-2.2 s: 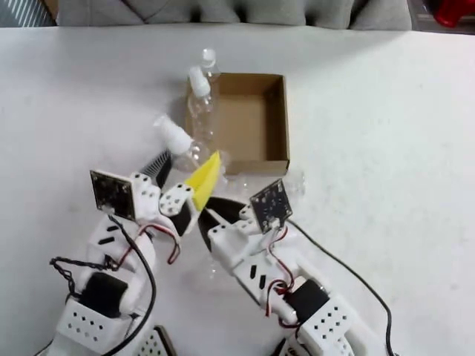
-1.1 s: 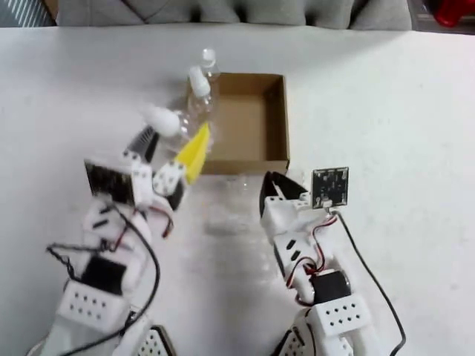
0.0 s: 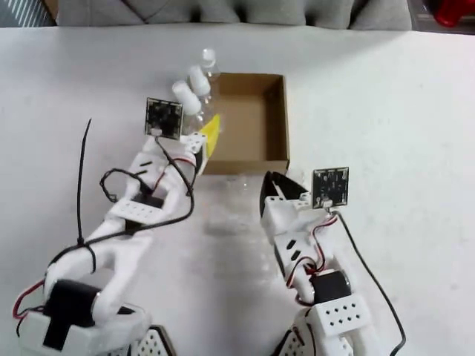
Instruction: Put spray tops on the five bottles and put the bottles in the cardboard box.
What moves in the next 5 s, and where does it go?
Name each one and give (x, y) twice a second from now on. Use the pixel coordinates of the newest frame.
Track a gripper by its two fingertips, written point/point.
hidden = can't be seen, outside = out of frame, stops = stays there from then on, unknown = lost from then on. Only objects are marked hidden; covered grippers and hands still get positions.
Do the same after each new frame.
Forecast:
clear bottle with white spray top: (194, 115) (195, 123) (195, 125) (196, 125) stops
left gripper: (183, 113)/(219, 114) (183, 121)/(216, 122) (183, 124)/(216, 125) (183, 124)/(221, 127) (183, 125)/(229, 130) (183, 126)/(232, 135) (178, 136)/(229, 147) (171, 149)/(224, 162) (161, 172)/(212, 182) (149, 197)/(198, 205) (141, 213)/(183, 217)
right gripper: (267, 172)/(273, 171) (267, 172)/(273, 171) (267, 172)/(273, 171) (267, 172)/(273, 171) (267, 172)/(273, 171) (267, 172)/(273, 171) (267, 173)/(273, 172) (267, 173)/(273, 173) (268, 177)/(275, 177) (269, 181)/(277, 181) (267, 189)/(274, 188)

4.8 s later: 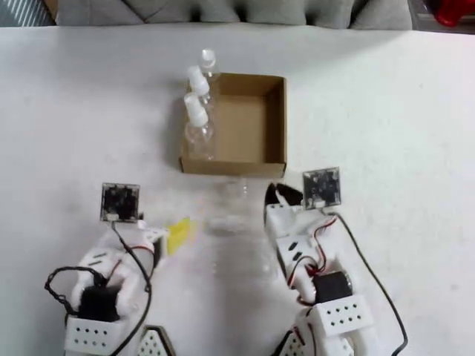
clear open bottle: (239, 266) (238, 265) (238, 264) (237, 264) (237, 264) (237, 266) (239, 280) (240, 304) (240, 323) stops
white spray top with tube: (230, 224) (230, 224) (230, 224) (230, 224) (230, 224) (230, 224) hidden (162, 194) stops
left gripper: (142, 213)/(190, 218) (140, 213)/(173, 217) (139, 212)/(156, 215) (138, 212)/(145, 214) (138, 212)/(145, 214) (126, 210)/(133, 212) (103, 206)/(109, 206) (94, 203)/(99, 202) stops
right gripper: (270, 183)/(278, 183) (263, 199)/(269, 195) (255, 215)/(259, 206) (247, 225)/(249, 214) (237, 228)/(240, 216) (220, 219)/(223, 209) (190, 202)/(194, 193) (183, 196)/(188, 187) (230, 185)/(235, 176) (228, 200)/(233, 182) (231, 201)/(233, 178)

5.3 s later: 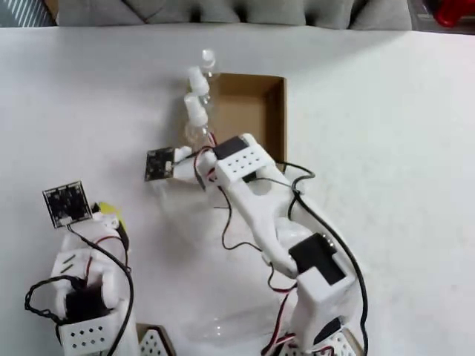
clear open bottle: (267, 186) (298, 190) (341, 205) (353, 212) (356, 212) (357, 210) (365, 209) (377, 208) hidden hidden hidden
right gripper: (233, 202)/(233, 175) (272, 192)/(267, 165) (319, 188)/(315, 156) (328, 194)/(328, 162) (323, 208)/(324, 175) (319, 211)/(321, 179) (325, 206)/(332, 174) (361, 199)/(377, 173) (392, 207)/(417, 188) (396, 214)/(423, 200) (403, 223)/(434, 214)

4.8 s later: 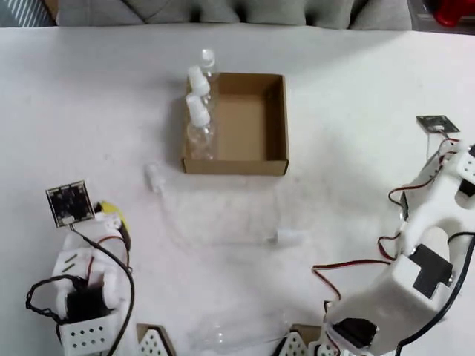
right gripper: (405, 217)/(435, 208) (400, 231)/(432, 224) (400, 233)/(434, 229) (397, 226)/(432, 226) (391, 223)/(426, 224) (388, 221)/(424, 223) (388, 218)/(423, 220) (387, 216)/(422, 219) (387, 217)/(421, 220) (388, 221)/(421, 224) (385, 232)/(418, 237)

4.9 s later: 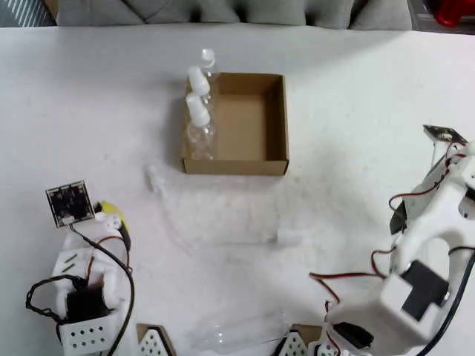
white spray top with tube: (160, 192) (160, 192) (160, 192) (160, 192) (160, 192) (160, 192) (160, 192) (154, 191) (157, 191) (157, 191) (146, 174)
left gripper: (97, 202)/(102, 201) (97, 202)/(102, 201) (98, 200)/(103, 199) (98, 197)/(104, 197) (92, 168)/(105, 168) (105, 169)/(123, 169) (126, 175)/(148, 172) (141, 182)/(165, 179) (147, 182)/(171, 177) (151, 184)/(171, 180) (138, 169)/(158, 167)
right gripper: (392, 234)/(424, 239) (359, 226)/(394, 231) (361, 214)/(395, 224) (364, 202)/(396, 217) (365, 202)/(397, 218) (364, 204)/(396, 220) (363, 204)/(395, 220) (363, 205)/(395, 220) (363, 205)/(395, 220) (361, 206)/(393, 222) (340, 181)/(375, 191)

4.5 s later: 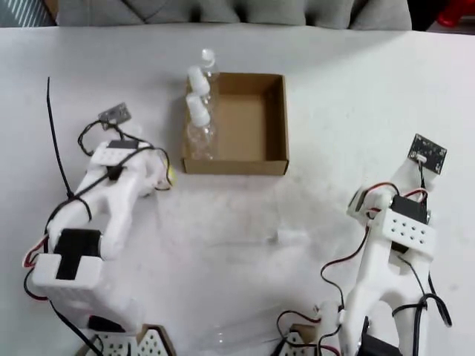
clear open bottle: hidden hidden (330, 163) (292, 152) (231, 169) (217, 196) stops
white spray top with tube: (157, 191) (146, 174) (136, 158) (112, 122) (87, 84) (91, 68) (153, 85) (172, 96) (168, 106) (173, 113) (197, 133)
left gripper: (151, 184)/(171, 180) (138, 169)/(158, 167) (125, 155)/(144, 153) (99, 120)/(125, 115) (70, 82)/(104, 72) (70, 58)/(111, 52) (135, 71)/(176, 74) (154, 83)/(194, 88) (151, 95)/(191, 102) (156, 104)/(195, 109) (184, 124)/(218, 131)
right gripper: (361, 206)/(393, 222) (340, 181)/(375, 191) (318, 155)/(357, 160) (275, 143)/(316, 137) (208, 167)/(246, 146) (189, 197)/(220, 169) stops

